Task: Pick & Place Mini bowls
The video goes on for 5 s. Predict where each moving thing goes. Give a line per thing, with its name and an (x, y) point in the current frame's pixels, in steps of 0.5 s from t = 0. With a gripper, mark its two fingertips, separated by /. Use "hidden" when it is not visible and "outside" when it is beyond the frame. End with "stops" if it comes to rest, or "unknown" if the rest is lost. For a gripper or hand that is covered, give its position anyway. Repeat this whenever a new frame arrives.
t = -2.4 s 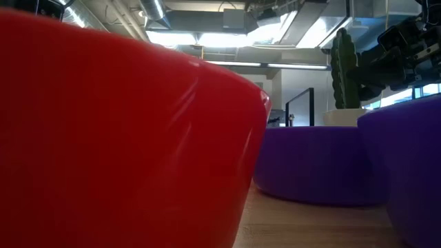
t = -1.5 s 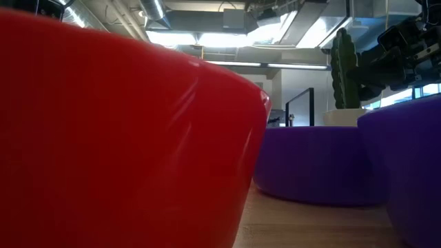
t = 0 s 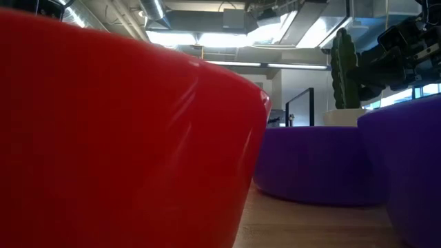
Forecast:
left gripper: (103, 65)/(105, 68) (103, 65)/(105, 68) (103, 65)/(105, 68) (103, 65)/(105, 68) (103, 65)/(105, 68) (103, 65)/(105, 68) (103, 63)/(105, 66) (102, 59)/(104, 61) (100, 54)/(102, 56) (97, 15)/(98, 18) (93, 1)/(94, 1)

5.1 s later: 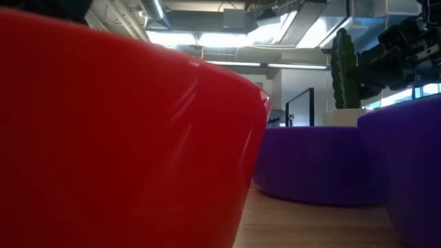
right gripper: (347, 73)/(347, 76) (341, 72)/(342, 75) (344, 9)/(333, 20) (329, 22)/(308, 25) (360, 84)/(336, 82) (374, 130)/(351, 127) (368, 141)/(352, 138) (361, 151)/(353, 149) (356, 124)/(350, 123) (352, 89)/(347, 87) (351, 40)/(347, 40)
left gripper: (92, 0)/(93, 0) (110, 6)/(111, 10) (110, 7)/(111, 11) (111, 11)/(112, 14) (112, 12)/(113, 15) stops

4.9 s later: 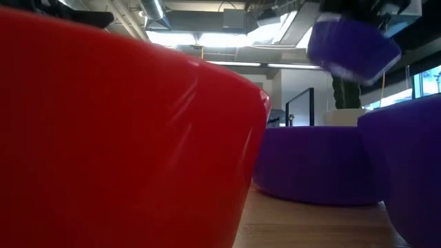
purple mini bowl: (353, 50) (363, 34) (336, 22) (268, 26) (277, 92) (277, 109) (276, 126) (276, 133) stops
right gripper: (348, 44)/(344, 43) (356, 26)/(352, 27) (329, 17)/(326, 19) (270, 23)/(267, 21) (271, 90)/(269, 88) (271, 107)/(268, 106) (270, 124)/(267, 124) (270, 122)/(255, 122) outside outside outside

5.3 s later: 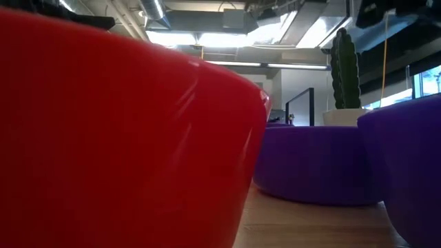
right gripper: (376, 0)/(358, 23) (366, 4)/(359, 43) (363, 6)/(358, 49) (361, 16)/(355, 54) (354, 27)/(349, 60) (352, 36)/(348, 64) (352, 47)/(348, 71) (356, 58)/(350, 80) (357, 61)/(350, 82) stops
left gripper: (114, 19)/(115, 23) (114, 19)/(115, 23) (114, 19)/(115, 23) (114, 21)/(115, 25) (114, 23)/(116, 26) (114, 23)/(116, 26) (114, 23)/(116, 26) (114, 23)/(116, 26) (107, 46)/(113, 49) (97, 75)/(110, 77) (88, 104)/(107, 105)

